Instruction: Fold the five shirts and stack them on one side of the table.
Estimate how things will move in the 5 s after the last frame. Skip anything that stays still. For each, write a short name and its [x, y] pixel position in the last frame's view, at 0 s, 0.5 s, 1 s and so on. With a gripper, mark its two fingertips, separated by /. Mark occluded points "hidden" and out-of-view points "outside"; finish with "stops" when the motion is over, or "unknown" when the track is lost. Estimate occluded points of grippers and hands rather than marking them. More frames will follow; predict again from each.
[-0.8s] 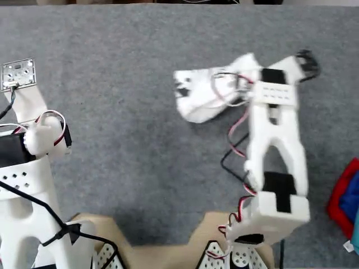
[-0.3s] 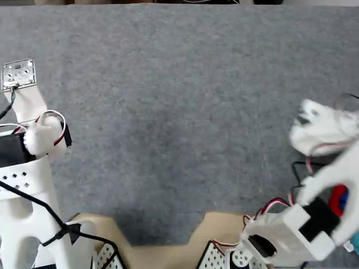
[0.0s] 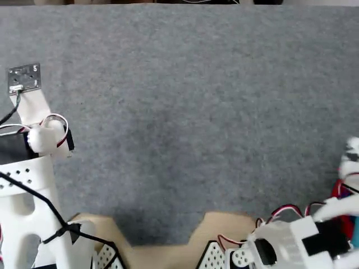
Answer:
left gripper: [65, 153]/[59, 155] [65, 154]/[59, 155] [65, 154]/[59, 155] [63, 148]/[57, 150] [63, 142]/[57, 144] [67, 140]/[61, 142] [68, 152]/[62, 154] [75, 163]/[69, 163] [79, 173]/[74, 173] [83, 184]/[77, 184] [86, 194]/[81, 194]
right gripper: outside outside outside outside outside [233, 100]/[241, 100] [229, 136]/[236, 135] [221, 168]/[227, 166] [218, 182]/[224, 180] [218, 184]/[223, 182] [218, 186]/[223, 184]

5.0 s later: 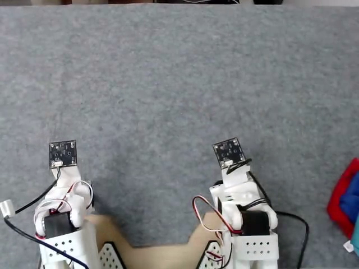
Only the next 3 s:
gray felt table mat: [179, 129] [179, 129] [179, 130] [179, 133] [179, 135] stops

